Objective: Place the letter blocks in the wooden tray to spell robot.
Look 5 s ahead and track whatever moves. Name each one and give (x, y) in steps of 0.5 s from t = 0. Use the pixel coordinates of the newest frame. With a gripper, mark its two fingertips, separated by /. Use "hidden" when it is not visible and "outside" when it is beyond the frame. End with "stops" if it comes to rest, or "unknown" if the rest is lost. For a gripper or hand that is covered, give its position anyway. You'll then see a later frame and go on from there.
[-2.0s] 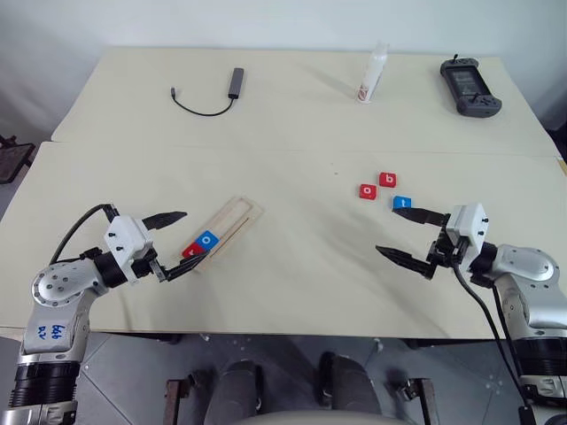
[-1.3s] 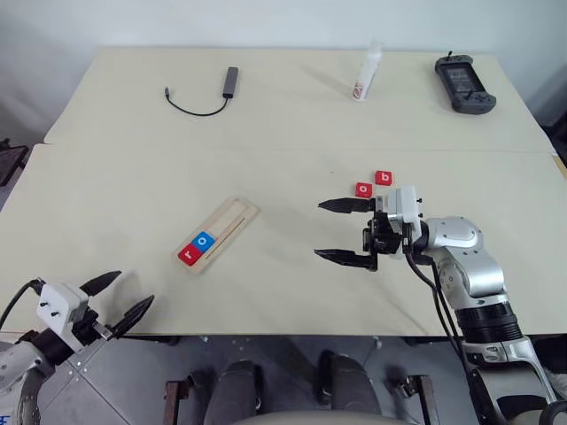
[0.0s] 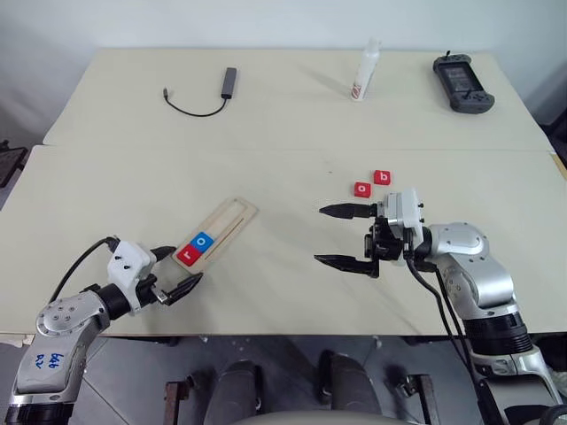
wooden tray: (215, 235) (246, 234) (307, 249) (324, 252) (321, 252) (319, 251) stops
red letter r block: (189, 255) (215, 248) (272, 250) (287, 247) (285, 246) (283, 247) (281, 247) stops
blue letter o block: (202, 242) (232, 238) (290, 247) (305, 248) (303, 248) (301, 247) (299, 247) stops
red letter b block: (382, 177) (388, 179) (389, 179) (390, 179) (386, 178) (384, 177) (381, 175) (378, 173) (388, 177) (401, 202) (387, 248)
blue letter t block: hidden (403, 204) (404, 204) (404, 204) (401, 203) (398, 201) (395, 200) stops
left gripper: (176, 248)/(203, 273) (205, 238)/(224, 268) (266, 236)/(272, 270) (272, 228)/(276, 265) (250, 226)/(259, 263) (232, 225)/(248, 261) (214, 224)/(237, 259) (217, 223)/(240, 259) (228, 222)/(250, 258) (250, 219)/(267, 257) (252, 220)/(265, 262)
right gripper: (319, 211)/(314, 257) (343, 212)/(336, 257) (408, 244)/(394, 284) (445, 256)/(420, 289) (448, 236)/(417, 262) (425, 202)/(394, 224) (401, 168)/(370, 186) (388, 168)/(369, 176) (392, 175)/(381, 181) (407, 200)/(391, 205) (398, 242)/(375, 250)

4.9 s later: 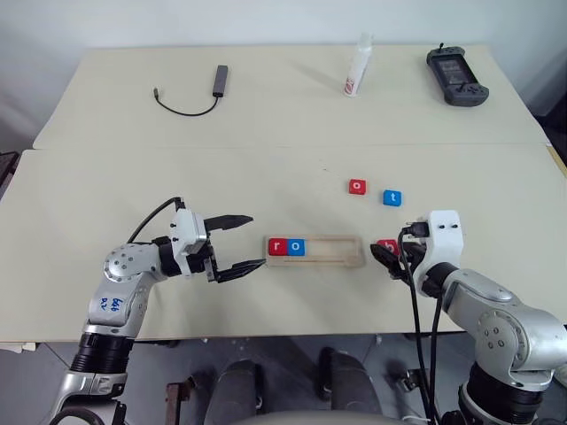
red letter b block: (387, 248) (388, 248) (389, 249) (354, 241) (323, 248) (317, 250) (316, 250) stops
left gripper: (253, 219)/(267, 260) (247, 224)/(260, 267) (240, 230)/(252, 274) stops
right gripper: (396, 246)/(370, 248) (408, 223)/(396, 256) (388, 236)/(387, 265) (355, 230)/(355, 252) (323, 233)/(325, 256) (319, 232)/(320, 263) (314, 257)/(314, 260) (312, 251)/(313, 254) (311, 259)/(311, 262) (316, 255)/(316, 258) (321, 251)/(321, 255)

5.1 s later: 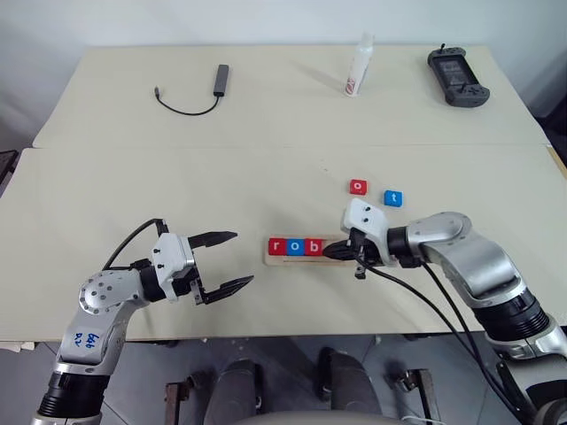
red letter o block: (358, 187) (358, 187) (357, 187) (356, 187) (358, 187) (359, 181) (351, 177) (350, 176) (347, 177) (339, 185) (339, 189)
left gripper: (238, 234)/(254, 276) (234, 230)/(251, 272) (230, 226)/(246, 266) (232, 227)/(247, 266) (235, 227)/(251, 267) (235, 225)/(252, 265) stops
right gripper: (322, 251)/(322, 254) (390, 243)/(375, 255) (477, 233)/(443, 258) (444, 212)/(413, 234) (401, 186)/(375, 205) (370, 176)/(344, 195) (353, 174)/(338, 191) (359, 176)/(347, 188) (348, 164)/(343, 183) (347, 166)/(338, 175) (333, 178)/(312, 192)

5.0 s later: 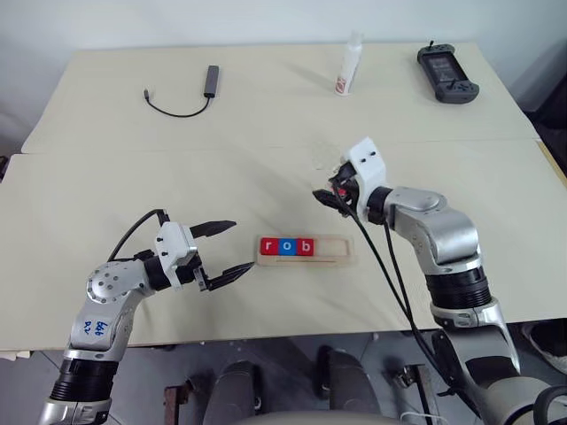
red letter o block: (339, 189) (343, 183) (353, 179) (353, 179) (350, 178) (351, 170) (367, 205) (383, 239) (388, 252) (391, 253) (383, 252)
left gripper: (237, 223)/(254, 262) (237, 223)/(254, 262) (237, 223)/(254, 262) (238, 220)/(256, 259) (237, 222)/(255, 261) (237, 222)/(255, 261) (247, 224)/(261, 265) (257, 227)/(268, 269) (260, 224)/(270, 268) (262, 231)/(270, 277) (260, 231)/(269, 276)
right gripper: (333, 178)/(312, 192) (341, 179)/(322, 201) (369, 182)/(348, 197) (365, 172)/(336, 180) (360, 176)/(329, 183) (359, 172)/(343, 176) (375, 202)/(353, 210) (391, 233)/(364, 243) (408, 239)/(386, 272) (395, 237)/(392, 274) (385, 243)/(384, 262)

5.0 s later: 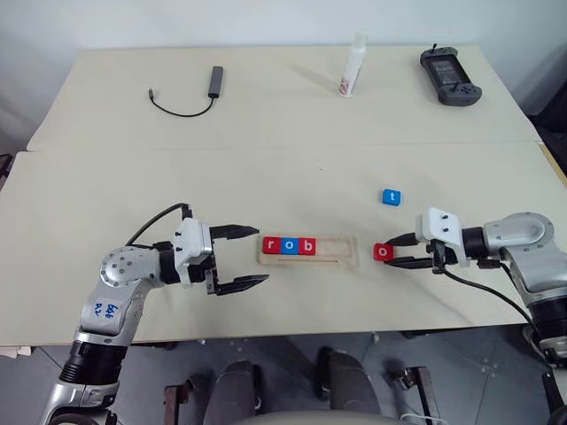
red letter o block: (383, 252) (342, 243) (332, 245) (331, 245) (330, 246) (330, 248) (333, 249) (330, 248) stops
blue letter t block: (392, 197) (397, 199) (397, 199) hidden (397, 199) (398, 199) (402, 201) (397, 199) (396, 199) (396, 199) (396, 209)
left gripper: (260, 231)/(269, 276) (256, 230)/(267, 275) (253, 230)/(266, 274) (253, 229)/(266, 271) (253, 226)/(267, 269) (254, 224)/(267, 268) (258, 222)/(270, 265) (258, 218)/(271, 260) (258, 218)/(271, 260) (252, 221)/(266, 264) (254, 222)/(268, 264)
right gripper: (385, 243)/(384, 262) (343, 234)/(343, 253) (332, 231)/(331, 259) (339, 217)/(337, 245) (330, 228)/(329, 235) (328, 228)/(328, 230) (425, 218)/(401, 241) (463, 225)/(426, 242) (429, 190)/(394, 200) (406, 197)/(379, 200) (405, 208)/(387, 211)

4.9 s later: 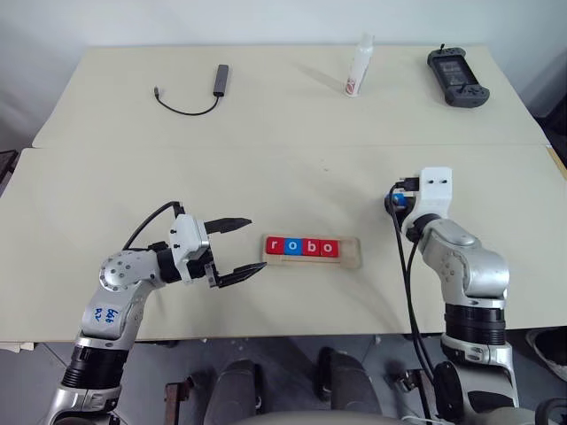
red letter r block: (275, 245) (272, 246) (272, 246) (274, 246) (276, 245) (276, 245) (283, 257) (286, 265) (287, 267) (286, 268) (281, 262)
blue letter o block: (292, 246) (291, 246) (291, 246) (293, 246) (294, 246) (295, 246) (300, 253) (303, 258) (303, 258) (302, 259) (297, 257)
blue letter t block: (397, 200) (395, 244) (394, 255) (397, 256) (381, 246) (358, 245) (351, 244) (352, 240) (347, 236) (344, 234) (345, 240)
left gripper: (252, 221)/(267, 263) (261, 225)/(273, 267) (260, 225)/(272, 266) (258, 224)/(273, 266) (260, 225)/(273, 268) (263, 228)/(275, 272) (264, 229)/(276, 273) (264, 229)/(276, 272) (263, 228)/(276, 270) (262, 228)/(276, 270) (258, 227)/(272, 268)
right gripper: (405, 199)/(387, 202) (403, 243)/(384, 245) (403, 234)/(384, 261) (398, 238)/(392, 265) (380, 235)/(380, 256) (358, 237)/(356, 256) (352, 234)/(350, 265) (360, 242)/(359, 260) (352, 243)/(352, 248) (345, 211)/(345, 214) (341, 215)/(341, 217)

